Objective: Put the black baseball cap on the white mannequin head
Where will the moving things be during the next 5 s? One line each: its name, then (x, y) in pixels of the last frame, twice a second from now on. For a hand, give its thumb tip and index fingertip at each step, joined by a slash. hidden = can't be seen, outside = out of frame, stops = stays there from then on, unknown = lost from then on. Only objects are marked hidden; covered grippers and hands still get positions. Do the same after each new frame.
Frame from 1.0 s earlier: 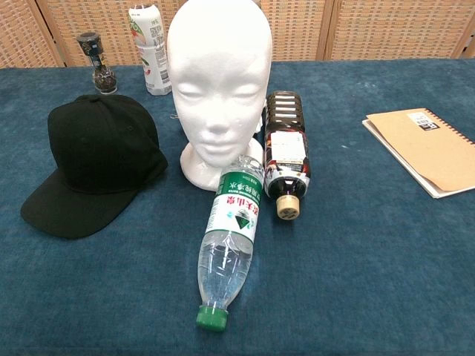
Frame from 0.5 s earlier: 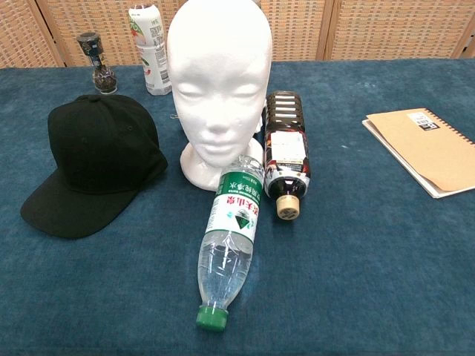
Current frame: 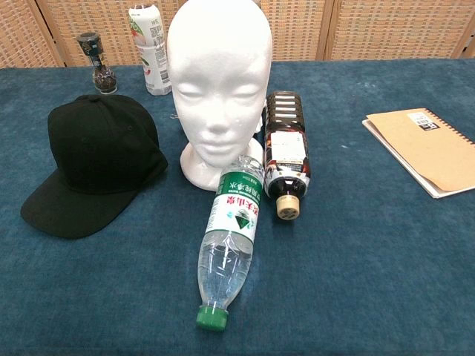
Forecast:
black baseball cap: (96, 164) (96, 164) (96, 164) (96, 164) (96, 164) (104, 157) (122, 138) (137, 111) (140, 98) (107, 90) (96, 33)
five-fingered robot hand: outside outside outside (8, 223)/(2, 194) (30, 226)/(12, 210) (47, 218)/(30, 203) (74, 190)/(62, 172) (104, 145)/(104, 109) (109, 116)/(115, 93) (77, 76)/(82, 51) (59, 1)/(63, 0)

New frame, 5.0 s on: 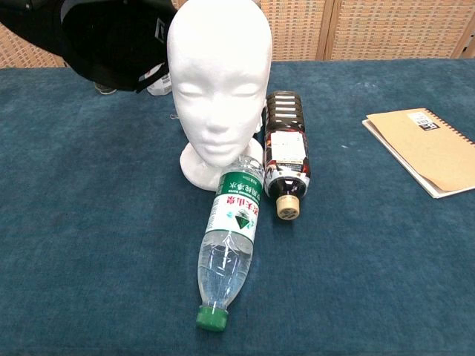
black baseball cap: (96, 33) (148, 1) (212, 0) (237, 0) (213, 3) (203, 11) (199, 20) (191, 24) stops
five-fingered robot hand: (59, 1)/(63, 0) outside outside outside outside (165, 2)/(145, 0) (168, 27)/(147, 4) (161, 38)/(136, 6) (141, 50)/(109, 1) (59, 48)/(33, 0) outside

